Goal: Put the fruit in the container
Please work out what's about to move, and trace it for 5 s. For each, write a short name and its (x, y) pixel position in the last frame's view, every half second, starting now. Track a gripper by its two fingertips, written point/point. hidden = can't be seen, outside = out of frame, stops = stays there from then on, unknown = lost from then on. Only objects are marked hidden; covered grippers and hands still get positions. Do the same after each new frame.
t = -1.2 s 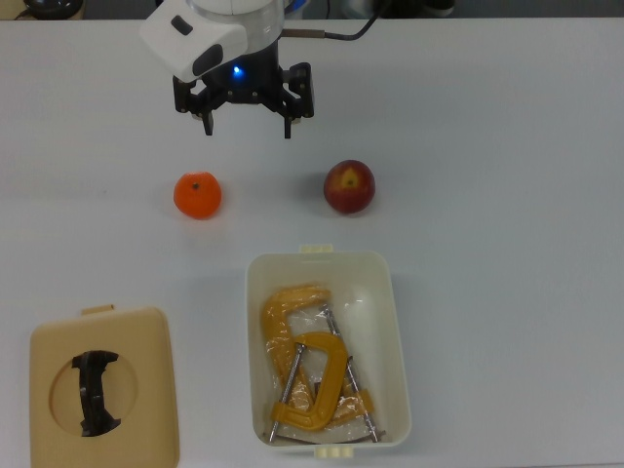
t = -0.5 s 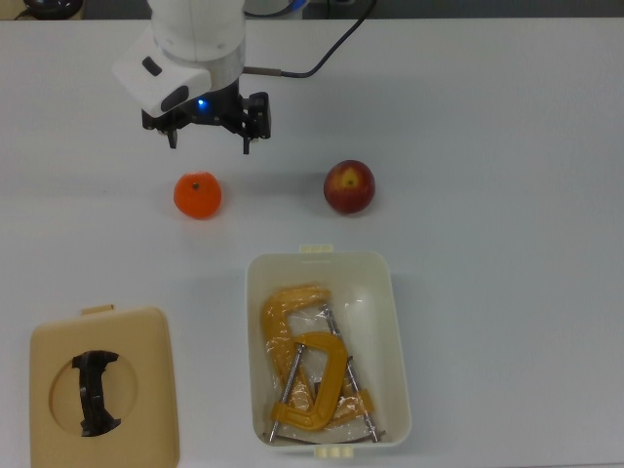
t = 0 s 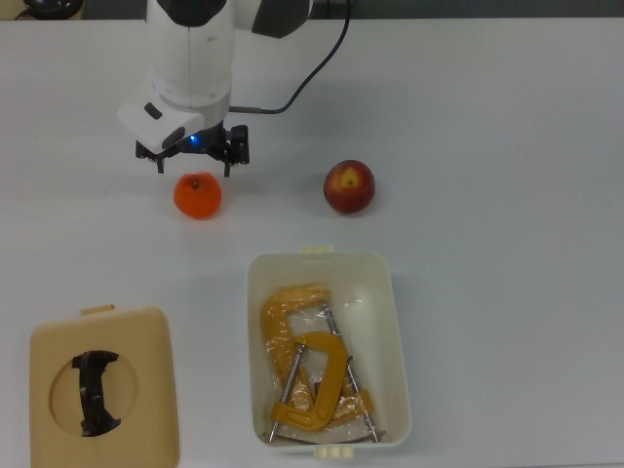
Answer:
orange: (198, 195) (197, 195) (194, 197) (192, 196) (236, 222) (275, 287) (283, 313) stops
gripper: (165, 169)/(225, 173) (165, 178)/(221, 180) (169, 198)/(221, 202) (169, 199)/(220, 209) (215, 210)/(266, 228) (256, 250)/(308, 282) (261, 241)/(322, 272) (306, 189)/(368, 200) (321, 183)/(378, 189) (326, 181)/(378, 185) (333, 183)/(381, 190)

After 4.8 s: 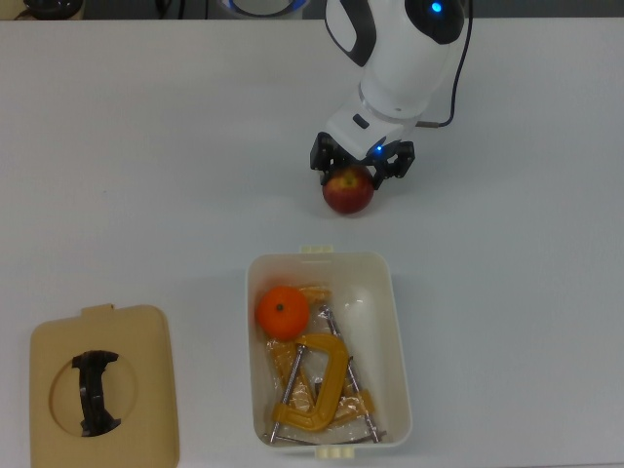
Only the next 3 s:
red apple: (348, 187) (355, 195) (305, 254) (345, 343) (361, 378) stops
gripper: (328, 182)/(375, 186) (331, 183)/(386, 194) (284, 233)/(338, 257) (273, 249)/(333, 282) (272, 169)/(339, 174) (190, 139)/(260, 147) (142, 108)/(215, 120)

